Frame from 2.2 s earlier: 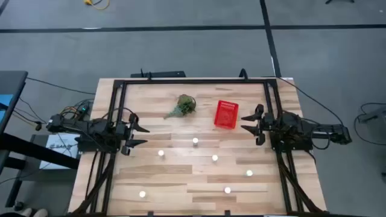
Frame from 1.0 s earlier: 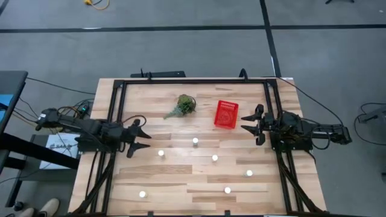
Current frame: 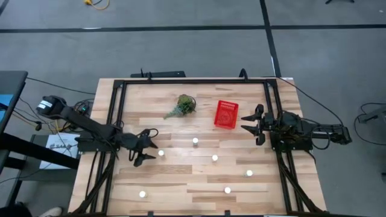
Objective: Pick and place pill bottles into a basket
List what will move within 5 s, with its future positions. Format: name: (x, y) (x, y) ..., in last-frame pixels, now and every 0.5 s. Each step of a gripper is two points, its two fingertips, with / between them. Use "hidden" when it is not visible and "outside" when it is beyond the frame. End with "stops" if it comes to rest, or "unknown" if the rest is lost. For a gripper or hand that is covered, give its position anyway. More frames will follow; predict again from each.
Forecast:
white-capped pill bottle: (162, 154) (163, 153) (164, 151) (165, 149) (181, 132) (204, 127) (215, 118) (218, 113) (221, 117) stops
robot's left gripper: (158, 149)/(157, 158) (164, 148)/(162, 158) (167, 151)/(166, 157) (172, 147)/(172, 151) (185, 126)/(186, 130) (211, 124)/(211, 129) (223, 114)/(223, 118) (223, 112)/(223, 116) (225, 115)/(225, 118) stops

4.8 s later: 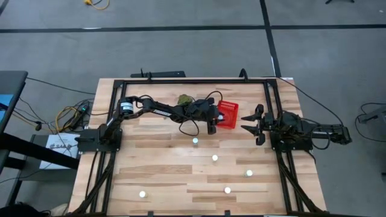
white-capped pill bottle: (220, 117) (224, 123) stops
white-capped pill bottle: (195, 142) (195, 142) (195, 142) (195, 142) (195, 142) (195, 142) (195, 142) (195, 142) (195, 141) (195, 140) (202, 127)
robot's left gripper: (224, 116)/(225, 120) (225, 114)/(226, 121) (222, 119)/(222, 127) (204, 130)/(203, 139) (193, 136)/(192, 144) (194, 139)/(193, 147) (196, 137)/(195, 145) (197, 138)/(197, 146) (197, 138)/(196, 146) (197, 139)/(197, 142) (207, 128)/(207, 132)

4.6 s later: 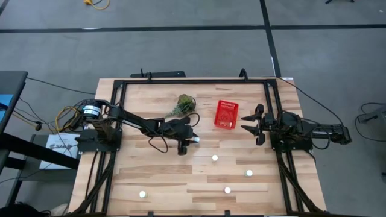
white-capped pill bottle: (195, 140) (204, 124) (212, 114) (219, 111) (223, 109) stops
robot's left gripper: (198, 138)/(198, 142) (209, 124)/(210, 129) (212, 104)/(212, 108) (217, 106)/(218, 110) (223, 105)/(224, 109) stops
robot's right gripper: (241, 126)/(241, 119) (241, 126)/(241, 119) (241, 126)/(241, 119) (241, 126)/(241, 119) (241, 126)/(241, 119) (241, 126)/(241, 119) (242, 124)/(241, 118) (238, 118)/(240, 113) (231, 115)/(233, 109) (224, 114)/(226, 108) (222, 110)/(224, 105)

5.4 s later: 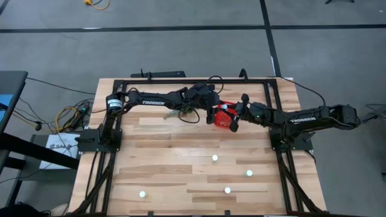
robot's left gripper: (224, 104)/(224, 109) (222, 97)/(223, 101) (224, 93)/(225, 97) (223, 95)/(224, 99) (223, 95)/(224, 99) (224, 95)/(224, 99) (222, 100)/(223, 104) (222, 102)/(223, 106) (222, 106)/(222, 111) (223, 110)/(223, 114) (221, 120)/(220, 125)
robot's right gripper: (222, 110)/(224, 106) (224, 110)/(225, 107) (224, 108)/(225, 104) (219, 109)/(221, 106) (222, 106)/(224, 102) (220, 106)/(224, 100) (219, 110)/(222, 104) (227, 121)/(228, 115) (237, 125)/(238, 118) (243, 133)/(243, 126) (248, 148)/(245, 140)

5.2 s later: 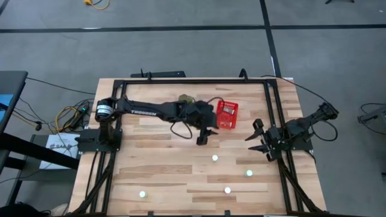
white-capped pill bottle: (215, 159) (215, 159) (215, 159) (215, 159) (215, 159) (215, 159) (215, 159) (220, 144) (220, 118) (220, 108) (218, 109)
robot's left gripper: (218, 130)/(217, 134) (210, 150)/(209, 154) (211, 154)/(209, 163) (215, 148)/(212, 158) (216, 152)/(213, 161) (219, 156)/(216, 165) (218, 158)/(216, 162) (223, 141)/(223, 146) (224, 107)/(225, 112) (223, 108)/(224, 112) (221, 108)/(222, 112)

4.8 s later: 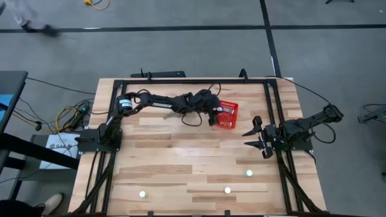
white-capped pill bottle: (218, 109) (218, 109) (218, 110) (225, 117) (226, 116) stops
robot's left gripper: (221, 108)/(222, 112) (221, 108)/(222, 112) (221, 108)/(222, 112) (221, 106)/(223, 112) (227, 110)/(228, 117) (225, 125)/(224, 134) (207, 141)/(206, 150) (179, 148)/(178, 158) (157, 161)/(155, 169) (142, 172)/(140, 180) (143, 182)/(141, 192)

